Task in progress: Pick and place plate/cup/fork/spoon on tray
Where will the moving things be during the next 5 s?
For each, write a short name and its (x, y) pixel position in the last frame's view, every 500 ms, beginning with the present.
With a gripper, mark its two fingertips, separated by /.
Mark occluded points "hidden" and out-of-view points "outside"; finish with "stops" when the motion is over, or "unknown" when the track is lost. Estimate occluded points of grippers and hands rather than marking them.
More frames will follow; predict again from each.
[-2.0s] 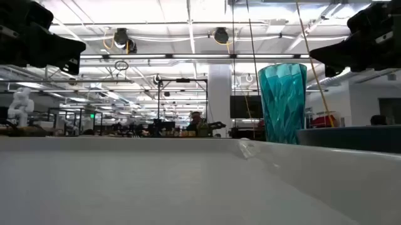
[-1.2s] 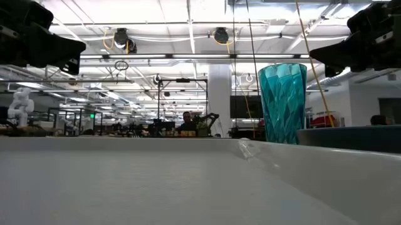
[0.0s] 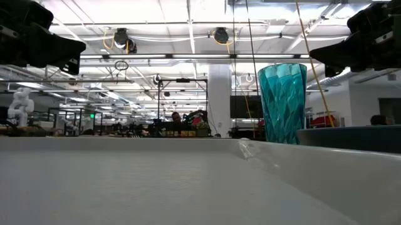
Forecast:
robot's left gripper: (84, 46)/(83, 46) (84, 46)/(83, 46) (84, 46)/(83, 46) (84, 46)/(83, 46) (84, 45)/(83, 45) outside outside outside outside outside outside
robot's right gripper: (312, 58)/(312, 58) (312, 57)/(312, 57) (312, 58)/(312, 58) (312, 58)/(312, 58) (312, 57)/(312, 57) (312, 57)/(312, 57) (311, 48)/(311, 48) (311, 39)/(311, 39) (313, 23)/(313, 23) (306, 16)/(306, 16) (267, 5)/(267, 5)

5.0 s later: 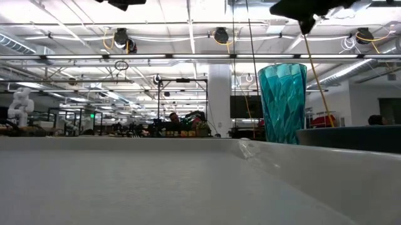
teal faceted cup: (283, 104) (283, 104) (283, 104) (286, 103) (284, 98) (245, 68) (201, 20) (186, 13) (180, 11) (180, 11) (175, 8)
robot's left gripper: outside (144, 3)/(144, 2) (145, 2)/(144, 2) (145, 2)/(144, 2) outside outside (155, 2)/outside (161, 34)/(161, 32) (166, 34)/(164, 33) (166, 33)/(165, 31) (165, 31)/(163, 29)
robot's right gripper: (267, 5)/(267, 5) (251, 25)/(252, 28) (269, 49)/(268, 52) (284, 66)/(281, 67) (285, 70)/(285, 70) (245, 28)/(245, 28) outside outside outside outside outside

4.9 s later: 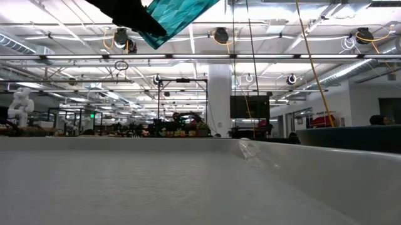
teal faceted cup: (180, 10) (154, 2) (139, 11) (125, 19) (110, 29) (98, 38) (95, 37) (96, 38) (100, 41) (105, 51) (144, 69)
robot's left gripper: (166, 33)/(164, 31) (149, 16)/(143, 8) outside (135, 33)/(120, 16) (114, 62)/(90, 45) (102, 72)/(74, 57) (101, 70)/(73, 55) (100, 71)/(71, 56) (104, 72)/(74, 57) (105, 74)/(75, 61) (108, 55)/(83, 37)
robot's right gripper: outside outside outside outside outside outside outside (131, 5)/(132, 6) (132, 9)/(132, 9) (143, 24)/(143, 24) (185, 14)/(185, 14)

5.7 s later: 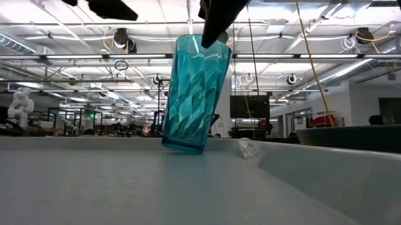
teal faceted cup: (195, 93) (191, 92) (186, 92) (181, 93) (167, 90) (99, 67) (22, 65) (4, 92) hidden hidden (1, 18)
robot's left gripper: (138, 16)/(117, 2) (157, 22)/(135, 17) outside (180, 38)/(162, 44) (156, 57)/(154, 58) (70, 30)/(69, 30) outside outside outside outside outside
robot's right gripper: (206, 45)/(206, 46) (197, 35)/(196, 39) outside outside outside outside outside outside outside (188, 135)/(189, 136) (201, 163)/(201, 163)

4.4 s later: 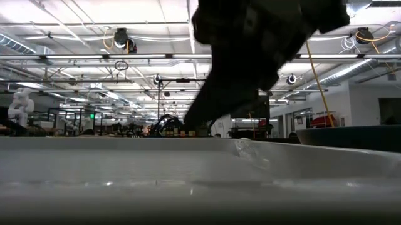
teal faceted cup: hidden (1, 18) (3, 46) (5, 79) (5, 88) (4, 91) stops
white tray: (165, 176) (169, 180) stops
robot's right gripper: (188, 123)/(189, 125) (199, 162)/(199, 162) (190, 114)/(190, 114) outside outside outside outside outside outside outside outside

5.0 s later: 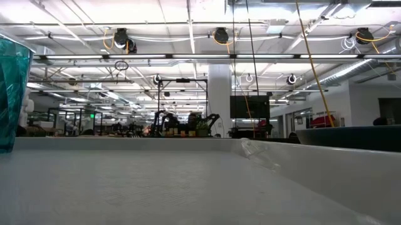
dark blue plate: (362, 139) (362, 139) (366, 139) (369, 139) (372, 140) (374, 127) (358, 75) (276, 39) (185, 51) (94, 64) (83, 75)
robot's right gripper: outside outside outside outside outside outside outside outside outside (113, 8)/(113, 8) outside/(87, 1)

